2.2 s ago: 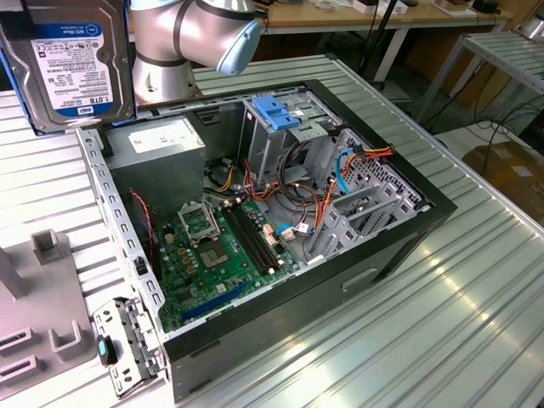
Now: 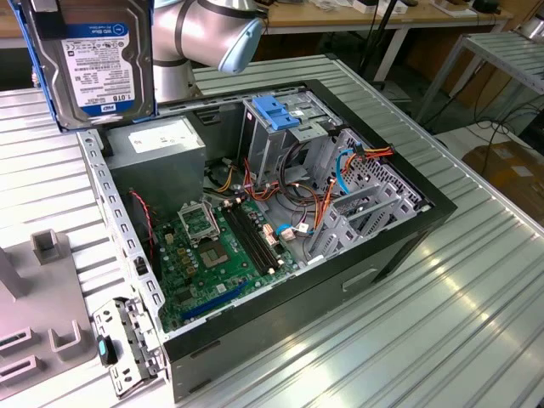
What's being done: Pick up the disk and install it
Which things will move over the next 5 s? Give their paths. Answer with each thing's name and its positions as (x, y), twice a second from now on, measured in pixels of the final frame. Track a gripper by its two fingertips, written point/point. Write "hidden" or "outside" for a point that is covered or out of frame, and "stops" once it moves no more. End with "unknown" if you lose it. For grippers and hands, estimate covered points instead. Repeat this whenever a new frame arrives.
hard disk in blue caddy: (92, 59) (98, 59) (104, 59) (109, 59) (117, 58) (122, 58) (130, 57) (138, 57) (145, 56) (151, 56) (157, 55)
gripper: (54, 25)/(59, 41) (60, 25)/(66, 40) (67, 25)/(73, 40) (73, 25)/(79, 40) (80, 25)/(87, 40) (87, 24)/(94, 39) (97, 24)/(104, 39) (104, 24)/(112, 38) (113, 24)/(121, 38) (121, 23)/(129, 38) (127, 23)/(136, 37)

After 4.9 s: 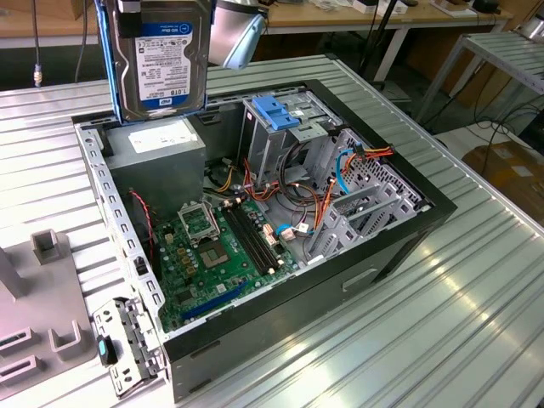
hard disk in blue caddy: (156, 55) (162, 55) (170, 54) (175, 54) (179, 54) (181, 55) stops
gripper: (126, 23)/(134, 37) (132, 23)/(141, 37) (139, 23)/(147, 37) (145, 23)/(154, 37) (151, 23)/(160, 37) stops

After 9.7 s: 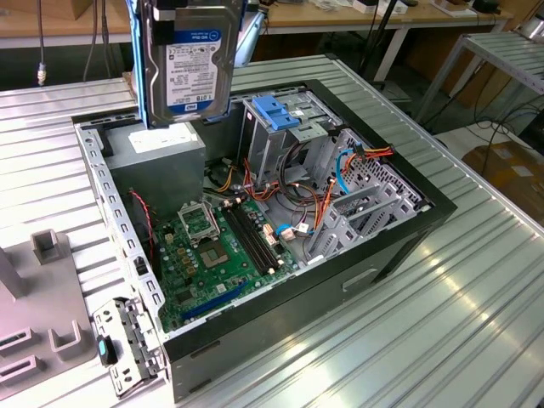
hard disk in blue caddy: (188, 63) (188, 63) (189, 64) (190, 64) (192, 64) (194, 65) (195, 65) (195, 65) (196, 66) stops
gripper: (157, 30)/(166, 44) (157, 30)/(166, 45) (157, 31)/(167, 45) (159, 31)/(168, 46) (161, 31)/(170, 46) (162, 31)/(171, 46) (163, 32)/(172, 46) (163, 32)/(173, 46) (165, 34)/(175, 48) stops

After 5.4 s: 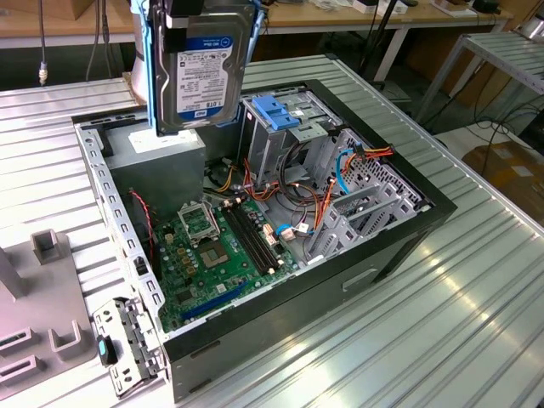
hard disk in blue caddy: (200, 69) (200, 69) (201, 70) (202, 71) (203, 71) (204, 72) (205, 73) (205, 73) stops
gripper: (168, 37)/(177, 51) (168, 37)/(178, 52) (169, 38)/(179, 53) (170, 39)/(180, 54) (171, 40)/(180, 55) (172, 40)/(182, 55) (172, 41)/(182, 56) (173, 42)/(183, 57) (174, 42)/(184, 57) stops

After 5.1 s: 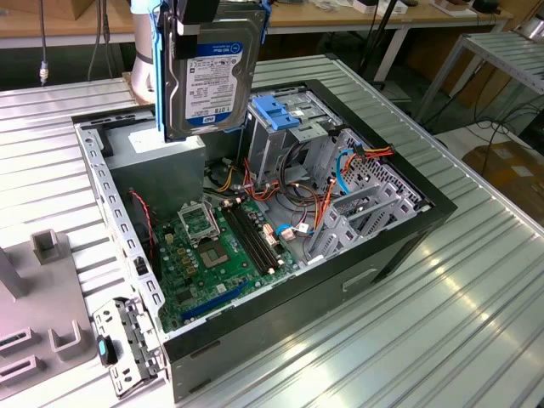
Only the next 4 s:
hard disk in blue caddy: (210, 74) (212, 74) (214, 74) (216, 74) (218, 74) (220, 75) (222, 75) stops
gripper: (178, 43)/(188, 58) (181, 43)/(192, 58) (183, 43)/(194, 58) (185, 44)/(195, 59) (186, 44)/(197, 60) (188, 45)/(198, 60) (190, 45)/(200, 61) (192, 46)/(202, 61) (194, 46)/(205, 61)

